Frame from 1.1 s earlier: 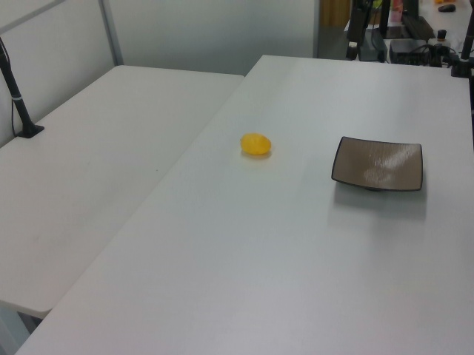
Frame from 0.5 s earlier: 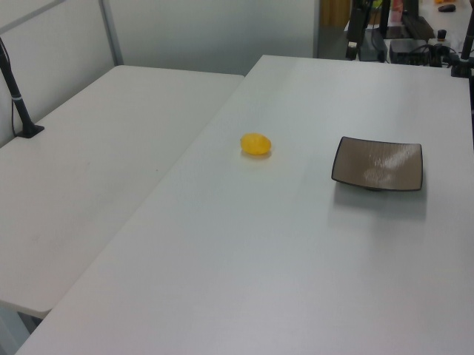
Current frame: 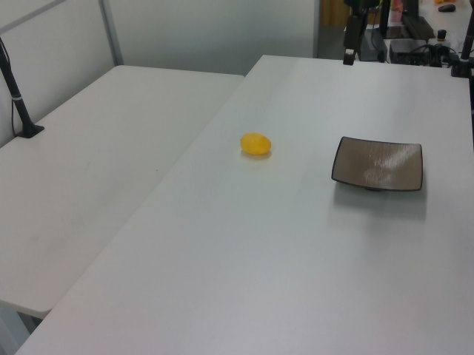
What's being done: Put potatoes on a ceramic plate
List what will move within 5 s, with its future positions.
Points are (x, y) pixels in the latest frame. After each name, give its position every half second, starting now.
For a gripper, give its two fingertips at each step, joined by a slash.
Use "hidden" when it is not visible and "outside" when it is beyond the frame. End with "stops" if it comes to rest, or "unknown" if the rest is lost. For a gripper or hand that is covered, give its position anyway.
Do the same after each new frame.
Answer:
yellow potato: (256, 144) (256, 144) (256, 144) (256, 144) (256, 144) (256, 144) (256, 144) (257, 143) (258, 143) (257, 141) (260, 114)
gripper: (354, 53)/(347, 65) (326, 56)/(318, 68) (298, 55)/(285, 65) (271, 75)/(257, 86) (260, 96)/(245, 107) (259, 116)/(244, 128) (261, 124)/(246, 138) (262, 132)/(248, 146) (259, 139)/(249, 149) (258, 137)/(249, 147) (260, 111)/(251, 121)

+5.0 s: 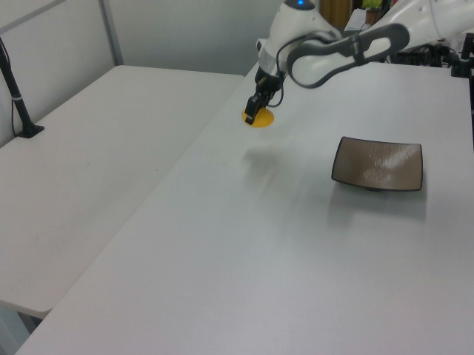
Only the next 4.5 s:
yellow potato: (258, 117) (298, 76) (345, 76) (374, 108) (373, 142) (375, 159) (377, 163) (381, 168) stops
gripper: (259, 113)/(250, 122) (298, 72)/(289, 81) (344, 74)/(336, 84) (372, 104)/(366, 115) (371, 139)/(366, 151) (373, 155)/(370, 168) (374, 157)/(370, 170) (373, 148)/(368, 167) (366, 94)/(358, 111) (369, 59)/(357, 70)

